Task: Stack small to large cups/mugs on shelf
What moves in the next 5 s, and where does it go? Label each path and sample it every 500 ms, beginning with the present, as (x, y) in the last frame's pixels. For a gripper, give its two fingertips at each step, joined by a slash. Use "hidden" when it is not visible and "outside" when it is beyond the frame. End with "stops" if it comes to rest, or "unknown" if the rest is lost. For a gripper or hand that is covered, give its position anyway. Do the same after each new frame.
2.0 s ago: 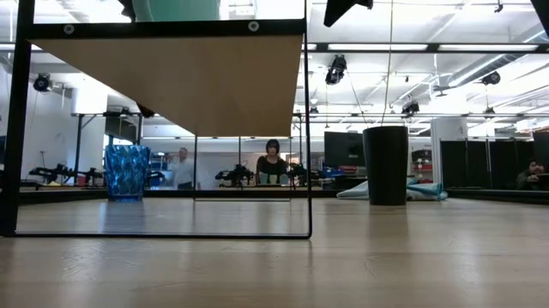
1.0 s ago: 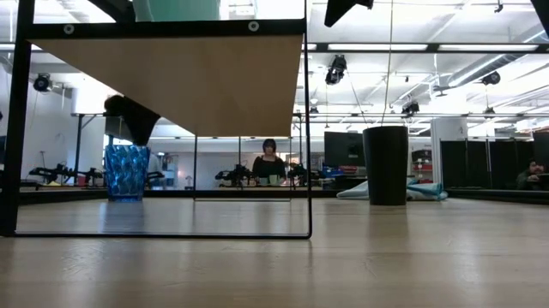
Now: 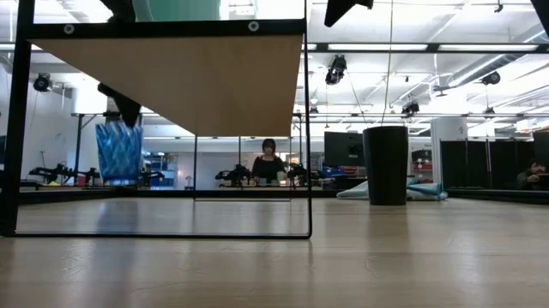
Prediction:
blue textured glass cup: (119, 153) (121, 96) hidden hidden hidden hidden (208, 37) stops
robot's left gripper: (128, 117)/(128, 117) (127, 47)/(127, 47) (164, 23)/(164, 23) outside outside outside outside outside (224, 2)/outside outside outside
robot's right gripper: (328, 26)/(328, 26) (327, 25)/(327, 25) (327, 25)/(327, 25) (327, 25)/(327, 25) (327, 25)/(327, 25) (326, 25)/(326, 25) (326, 25)/(326, 25) (332, 27)/(332, 27) (331, 26)/(331, 26) (330, 21)/(330, 21) (347, 72)/(350, 74)

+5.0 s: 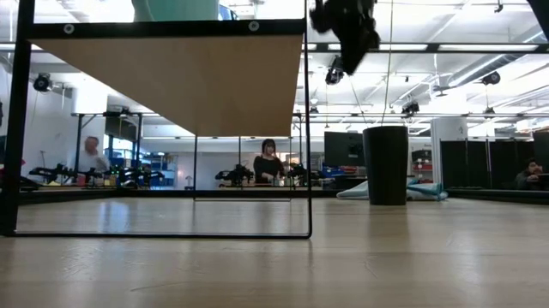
tall black cup: (386, 165) (386, 165) (386, 165) (386, 165) (360, 123) (335, 80) (307, 47) (282, 44) (261, 40) (259, 43) hidden
robot's left gripper: outside outside outside outside outside outside outside outside (205, 6)/(208, 4) (216, 38)/(220, 36) (225, 57)/(229, 54)
robot's right gripper: (347, 72)/(350, 74) (383, 122)/(388, 122) (372, 121)/(377, 122) (373, 120)/(377, 122) (377, 130)/(378, 131) (350, 72)/(350, 72) (318, 6)/(318, 6) (294, 17)/(294, 17) (277, 5)/(277, 5) (264, 17)/(264, 17) (264, 17)/(264, 17)

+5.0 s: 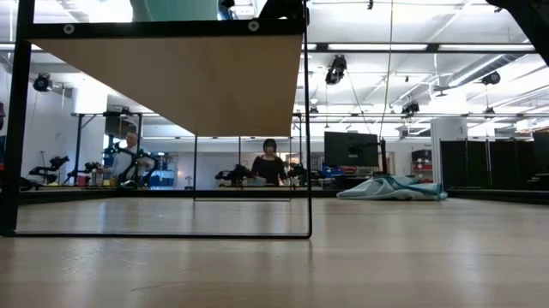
robot's left gripper: (225, 57)/(229, 54) (224, 66)/(227, 64) (225, 75)/(229, 72) (224, 77)/(227, 75) (223, 78)/(226, 76) (223, 76)/(226, 74) (225, 64)/(228, 62) (225, 27)/(228, 24) (241, 36)/(244, 32) stops
robot's right gripper: (264, 17)/(264, 17) (259, 25)/(259, 25) (256, 26)/(256, 26) (256, 29)/(256, 29) (257, 42)/(257, 42) (256, 40)/(256, 40) (253, 39)/(253, 39) (252, 38)/(252, 38) (251, 38)/(251, 38) (251, 37)/(252, 38) (252, 40)/(255, 44)

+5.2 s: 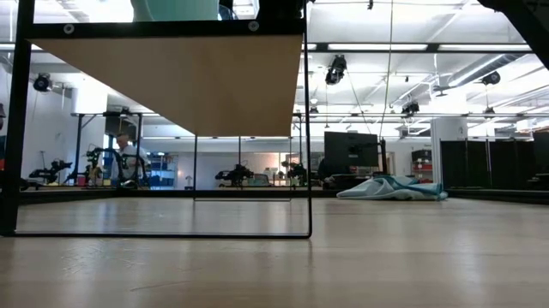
robot's left gripper: (241, 40)/(244, 36) (238, 42)/(241, 38) (237, 38)/(240, 35) (223, 32)/(223, 32) (221, 45)/(221, 45) (226, 54)/(226, 54) (224, 54)/(224, 54) (214, 49)/(214, 49) (199, 36)/(199, 36) (195, 29)/(195, 29) (182, 9)/(182, 9)
robot's right gripper: (252, 39)/(255, 44) (252, 38)/(254, 42) (266, 17)/(267, 21) (293, 39)/(293, 40) (281, 68)/(281, 68) (275, 67)/(275, 67) (268, 62)/(268, 62) (269, 62)/(269, 62) (270, 63)/(270, 63) (261, 65)/(261, 65) (302, 36)/(302, 36)

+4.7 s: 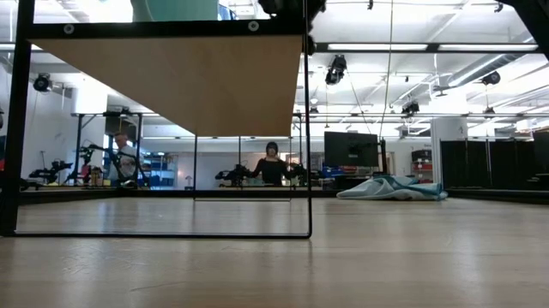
robot's left gripper: (195, 28)/(195, 28) outside outside outside (107, 20)/(107, 20) (139, 32)/(139, 32) (146, 77)/(146, 77) (147, 89)/(147, 89) stops
robot's right gripper: (265, 59)/(265, 59) (306, 1)/(306, 1) outside outside (369, 21)/(369, 21) (387, 44)/(387, 44) (395, 70)/(395, 70) (399, 113)/(399, 113) (409, 90)/(409, 90) (435, 52)/(435, 52) (438, 63)/(438, 63)

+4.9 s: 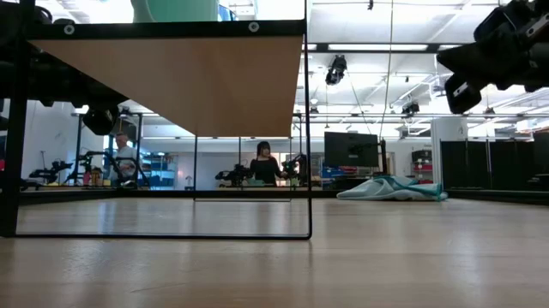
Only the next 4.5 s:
robot's right gripper: (437, 56)/(437, 56) (446, 75)/(446, 75) (445, 79)/(445, 79) (443, 85)/(443, 85) stops

